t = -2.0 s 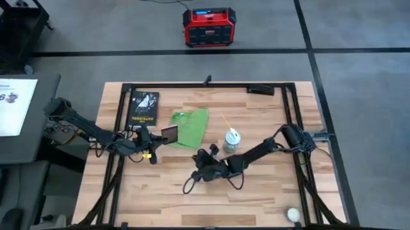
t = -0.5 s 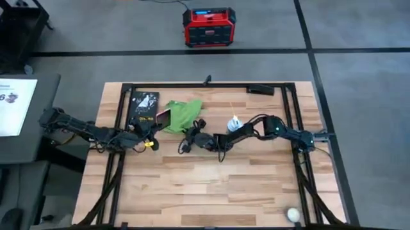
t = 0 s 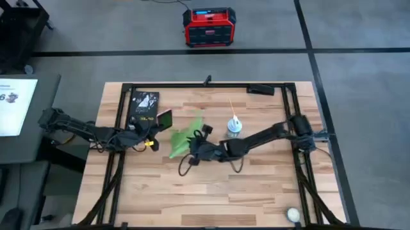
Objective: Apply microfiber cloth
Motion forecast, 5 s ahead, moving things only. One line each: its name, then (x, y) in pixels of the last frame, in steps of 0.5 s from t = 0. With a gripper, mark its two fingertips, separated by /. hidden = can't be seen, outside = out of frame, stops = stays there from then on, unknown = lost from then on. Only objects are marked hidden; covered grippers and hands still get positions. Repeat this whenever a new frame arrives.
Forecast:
pink smartphone: (165, 120) (170, 127) (175, 128) (178, 127) (180, 127) (180, 127) (180, 127) (179, 127) hidden (181, 127) (182, 128)
green microfiber cloth: (185, 137) (185, 147) (179, 139) (180, 144) (181, 149) (183, 150) (185, 150) (184, 147) (180, 138) (179, 144) (180, 146)
left gripper: (163, 125)/(164, 127) (169, 132)/(168, 134) (174, 134)/(174, 135) (177, 132)/(177, 135) (178, 132)/(178, 134) stops
right gripper: (187, 139)/(189, 137) (185, 135)/(186, 133) (181, 127)/(181, 124) (183, 133)/(183, 130) (183, 141)/(184, 137) (184, 141)/(185, 138) (185, 142)/(186, 139) (184, 137)/(185, 134) (180, 126)/(180, 123) (183, 135)/(183, 132) (182, 135)/(183, 133)

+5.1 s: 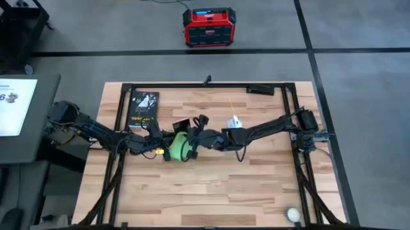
pink smartphone: (182, 128) hidden (179, 123) (178, 126) (177, 130) (177, 127) (178, 131) (177, 134) stops
green microfiber cloth: (181, 146) (183, 133) (181, 133) (179, 135) (179, 134) (190, 141) (196, 146) (197, 146) (198, 146) stops
right gripper: (182, 135)/(183, 132) (181, 119)/(182, 116) (182, 121)/(183, 118) (181, 125)/(182, 122) (178, 120)/(179, 117) (187, 135)/(188, 132) (195, 145)/(197, 143) (199, 145)/(200, 143) (202, 147)/(203, 144) (206, 152)/(207, 148) (213, 156)/(214, 150)

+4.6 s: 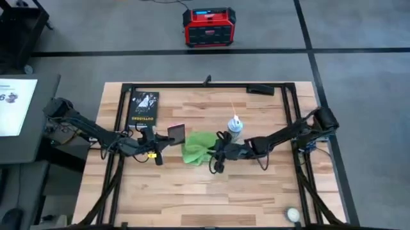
pink smartphone: (176, 135) (177, 137) (180, 140) (183, 149) (185, 163) (188, 166) (192, 162) (197, 157) (202, 152) (210, 149) (211, 149)
left gripper: (175, 139)/(174, 141) (175, 140)/(175, 142) (177, 136)/(176, 138) (179, 143)/(178, 145) (182, 158)/(180, 160) (185, 162)/(183, 164) (189, 158)/(187, 160) (194, 153)/(192, 155) (199, 147)/(198, 149) (207, 145)/(205, 147) (209, 145)/(207, 147)
right gripper: (207, 153)/(208, 148) (215, 156)/(216, 151) (228, 156)/(230, 151) (228, 158)/(230, 153) (218, 162)/(218, 157) (212, 162)/(212, 156) (209, 157)/(207, 150) (208, 156)/(206, 148) (207, 154)/(208, 145) (206, 151)/(210, 147) (206, 150)/(209, 148)

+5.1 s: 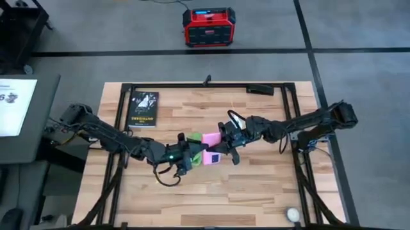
pink smartphone: (211, 149) (211, 149) (211, 146) (211, 143) (220, 126) (236, 134) (249, 139) (258, 134) (263, 131) stops
left gripper: (209, 145)/(207, 148) (207, 146)/(203, 145) (198, 141)/(196, 142) (190, 135)/(189, 138) (185, 136)/(185, 140) (187, 142)/(187, 146) (192, 141)/(192, 144) (206, 137)/(206, 140) (220, 123)/(220, 127) (224, 116)/(223, 118) (231, 116)/(230, 118)
right gripper: (206, 150)/(209, 149) (206, 151)/(208, 149) (206, 148)/(208, 147) (206, 145)/(209, 145) (213, 127)/(216, 127) (229, 135)/(232, 134) (242, 139)/(245, 138) (252, 132)/(256, 132) (258, 128)/(261, 128) stops

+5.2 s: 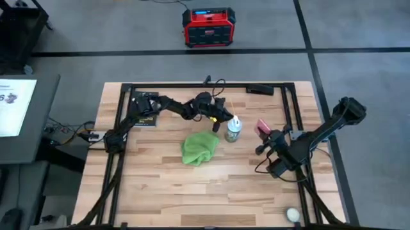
pink smartphone: (263, 130) (263, 131) (263, 131) (263, 131) (263, 132) (263, 132) (263, 132) (263, 133) (263, 135) (263, 137) (263, 139)
green microfiber cloth: (200, 148) (199, 148) (198, 148) (199, 148) (199, 148) (199, 148) (199, 148) (199, 148) (199, 148) (199, 148) (190, 144)
spray can with straw: (234, 129) (230, 141) (229, 153) (231, 152) (231, 152) (231, 152) (231, 152) (231, 153) (231, 153) (231, 153) (225, 141)
left gripper: (234, 116)/(233, 118) (228, 130)/(225, 133) (222, 147)/(220, 149) (229, 132)/(227, 133) (231, 108)/(229, 110) (233, 126)/(231, 127) (239, 149)/(238, 151) (245, 173)/(244, 175) (235, 174)/(236, 176) (233, 167)/(234, 169) (213, 152)/(215, 153)
right gripper: (258, 127)/(261, 127) (258, 128)/(261, 128) (258, 128)/(261, 128) (258, 129)/(261, 129) (258, 129)/(261, 129) (258, 129)/(261, 129) (258, 130)/(261, 130) (258, 131)/(261, 131) (257, 134)/(260, 134) stops

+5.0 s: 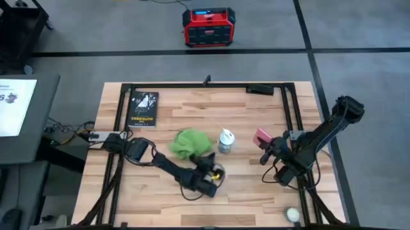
green microfiber cloth: (190, 144) (190, 150) (188, 151) (184, 157) (184, 159) stops
left gripper: (213, 152)/(215, 153) (222, 164)/(224, 166) (230, 156)/(232, 158) (216, 155)/(218, 157) (218, 153)/(220, 154) (219, 151)/(221, 151) (228, 153)/(231, 154) (239, 155)/(241, 156) (243, 149)/(247, 153) (243, 149)/(249, 155) (231, 153)/(237, 159)

